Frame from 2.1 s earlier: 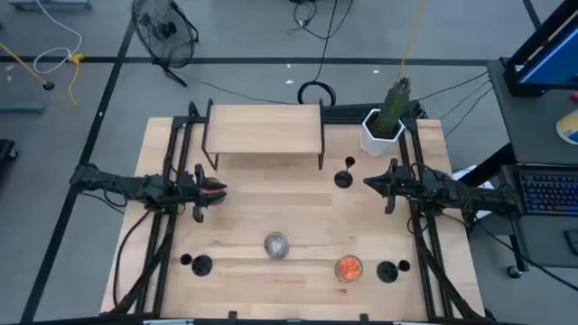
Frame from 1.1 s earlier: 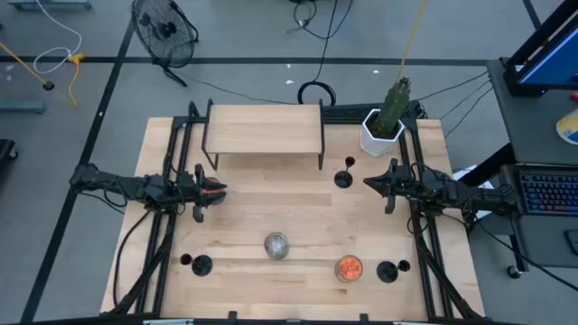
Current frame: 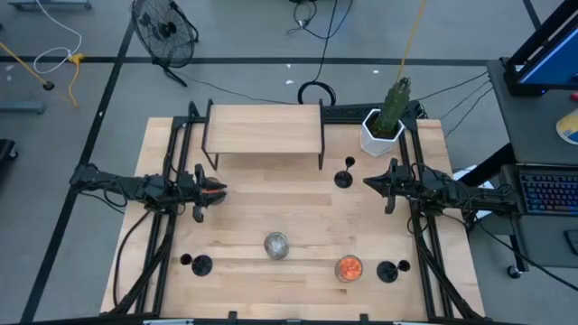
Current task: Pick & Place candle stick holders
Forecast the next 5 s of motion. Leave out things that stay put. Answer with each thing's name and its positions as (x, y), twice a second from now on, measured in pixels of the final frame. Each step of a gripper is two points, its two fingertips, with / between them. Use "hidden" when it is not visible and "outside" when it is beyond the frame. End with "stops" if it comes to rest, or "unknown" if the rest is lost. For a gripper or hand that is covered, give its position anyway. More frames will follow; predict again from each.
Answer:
robot's left gripper: (227, 188)/(227, 194) (227, 188)/(227, 194) (227, 188)/(227, 194) (227, 186)/(227, 193) (226, 185)/(227, 191) (225, 182)/(226, 189) (224, 176)/(225, 182) stops
robot's right gripper: (363, 181)/(363, 181) (364, 177)/(364, 177) (364, 177)/(364, 177) (366, 170)/(366, 170) (374, 155)/(374, 155) (376, 152)/(376, 152) (371, 156)/(371, 156) (355, 152)/(356, 151) (349, 157)/(353, 149) (347, 162)/(352, 154) (348, 163)/(353, 155)

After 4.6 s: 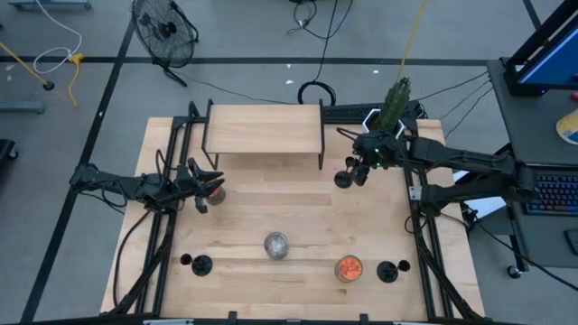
black candlestick holder: (345, 173) (345, 173) (345, 173) (345, 173) (344, 173) (348, 161) (351, 152) stops
robot's left gripper: (224, 174)/(225, 180) (224, 175)/(225, 180) (223, 174)/(225, 180) (220, 169)/(220, 175) (218, 166)/(218, 170) stops
robot's right gripper: (346, 161)/(352, 153) (348, 161)/(353, 155) (350, 157)/(351, 157) (350, 157)/(350, 157) (346, 161)/(346, 161) (347, 160)/(347, 160) (349, 159)/(349, 159) (349, 151)/(349, 151) (350, 137)/(353, 133) (352, 136)/(358, 130) (353, 135)/(358, 131)

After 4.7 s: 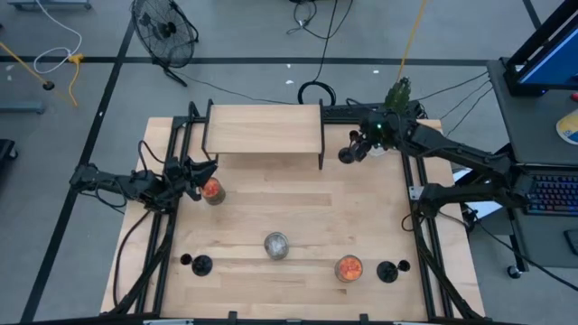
robot's right gripper: (352, 136)/(358, 130) (352, 135)/(358, 131) (351, 135)/(355, 133) (352, 135)/(353, 135) (352, 137)/(352, 137) (354, 137)/(355, 137) (350, 136)/(353, 133) (352, 142)/(354, 141) (356, 148)/(356, 148) (357, 146)/(357, 146) (360, 152)/(360, 152)

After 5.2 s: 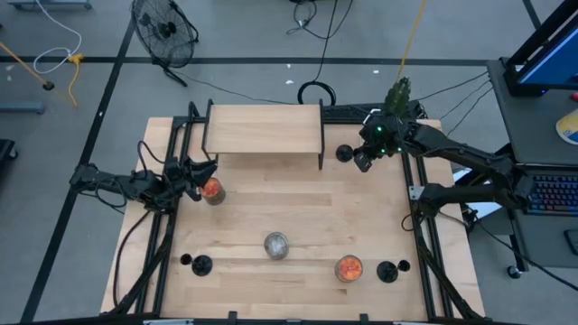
black candlestick holder: (350, 152) (350, 160) (350, 168) (337, 171) (321, 172) (309, 166) (311, 135) (314, 110) stops
robot's right gripper: (357, 150)/(357, 150) (355, 149)/(355, 149) (359, 157)/(359, 157) (360, 179)/(360, 179) (343, 177)/(343, 177) (333, 150)/(333, 150) (330, 123)/(330, 123) (328, 103)/(328, 103) stops

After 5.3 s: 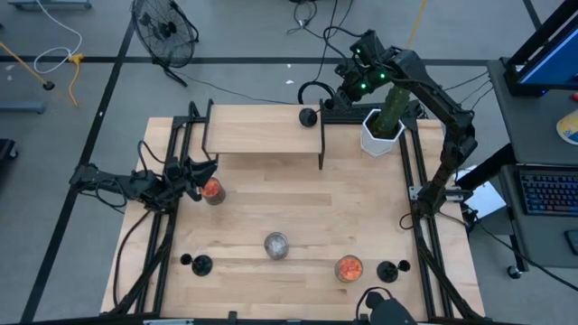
robot's left gripper: (216, 162)/(217, 166) (216, 162)/(217, 166) (216, 162)/(217, 166) (216, 162)/(217, 166) (217, 163)/(218, 167) (217, 163)/(218, 168) (217, 163)/(218, 167) (216, 162)/(217, 167) (217, 162)/(218, 167) (217, 166)/(218, 172) (220, 182)/(219, 188)
robot's right gripper: (329, 103)/(329, 103) (327, 101)/(328, 100) (324, 95)/(326, 93) (322, 94)/(325, 91) (336, 123)/(338, 119) (348, 145)/(349, 144) (359, 152)/(359, 151) (366, 157)/(366, 157) stops

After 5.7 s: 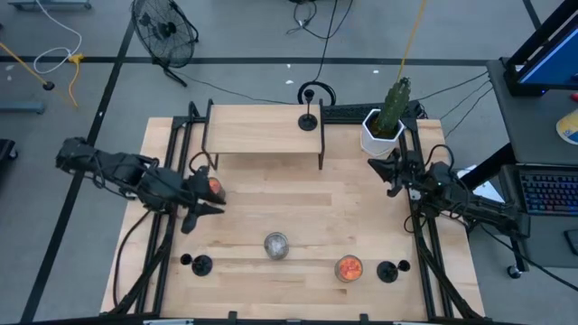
robot's left gripper: (227, 205)/(225, 213) (217, 228)/(215, 235) (203, 249)/(203, 255) (186, 247)/(188, 253) (186, 250)/(188, 256) (189, 251)/(190, 257) (194, 244)/(196, 250) (190, 238)/(194, 248) (187, 242)/(190, 256) (180, 238)/(188, 250) (173, 242)/(182, 255)
robot's right gripper: (367, 161)/(367, 161) (363, 169)/(363, 169) stops

